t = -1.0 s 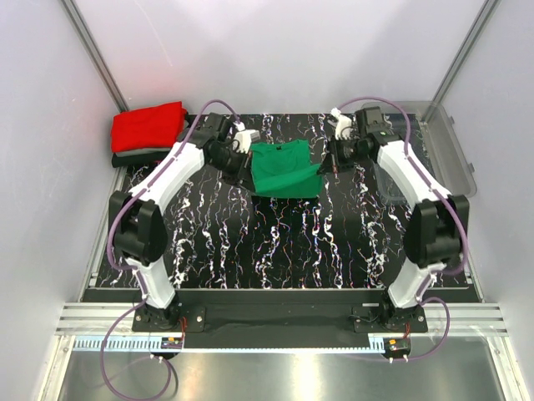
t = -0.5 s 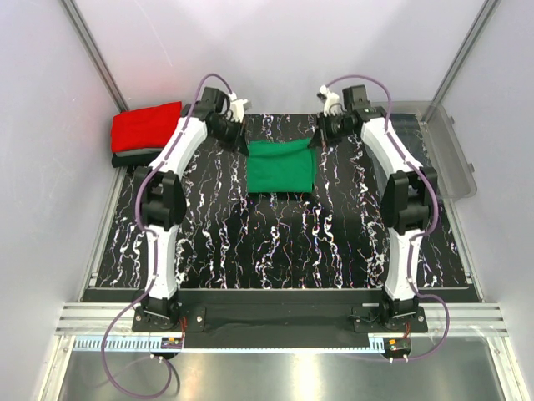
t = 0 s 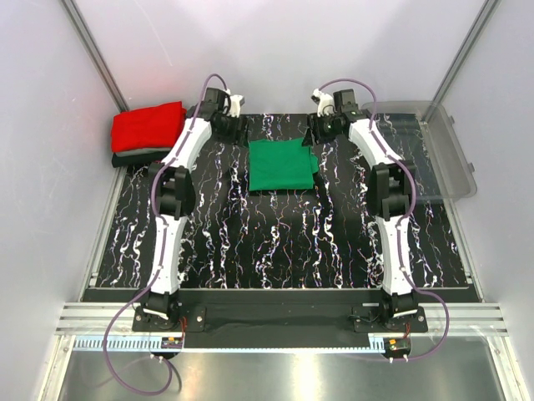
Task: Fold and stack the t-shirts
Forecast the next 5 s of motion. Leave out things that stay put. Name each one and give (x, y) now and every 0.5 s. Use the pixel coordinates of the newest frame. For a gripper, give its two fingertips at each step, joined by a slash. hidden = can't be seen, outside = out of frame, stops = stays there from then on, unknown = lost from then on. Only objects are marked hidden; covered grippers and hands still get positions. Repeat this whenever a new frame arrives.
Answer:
green t-shirt: (282, 165) (282, 165) (282, 165) (282, 165) (283, 165) (283, 165) (283, 165) (282, 166) (284, 170) (275, 170) (242, 159)
left gripper: (237, 145)/(248, 144) (231, 157)/(246, 155) (240, 165)/(256, 159) (245, 165)/(261, 159) (249, 166)/(266, 161) (249, 166)/(267, 161) (249, 166)/(267, 161) (250, 167)/(267, 163) (252, 173)/(263, 171) (249, 167)/(254, 165) (224, 149)/(228, 147)
right gripper: (314, 145)/(302, 145) (320, 155)/(308, 154) (324, 161)/(311, 160) (319, 169)/(305, 166) (324, 165)/(309, 162) (327, 164)/(312, 160) (323, 161)/(308, 157) (316, 165)/(300, 162) (313, 165)/(297, 163) (338, 152)/(322, 150) (346, 152)/(331, 150)

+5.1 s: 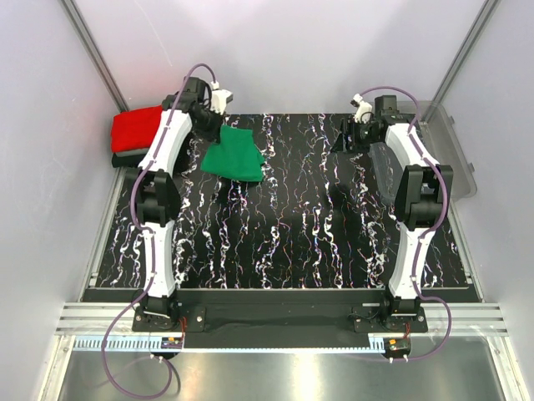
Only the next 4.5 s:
green t-shirt: (233, 155) (210, 144) (187, 127) (166, 112) (169, 111) (180, 108) (160, 116) (150, 124) (148, 125) (144, 124)
left gripper: (216, 144)/(220, 142) (196, 134)/(200, 133) (178, 120)/(183, 119) (162, 107)/(167, 105) (164, 106)/(169, 104) (172, 102)/(177, 100) (152, 107)/(157, 105) (130, 111)/(135, 111) (144, 115)/(152, 111) (200, 126)/(216, 107)
right gripper: (345, 154)/(330, 151) (345, 155)/(330, 153) (344, 158)/(329, 155) (343, 160)/(328, 158) (343, 160)/(328, 158) (343, 160)/(327, 158) (343, 162)/(327, 159) (340, 165)/(325, 162) (336, 164)/(321, 162) (330, 157)/(316, 158)

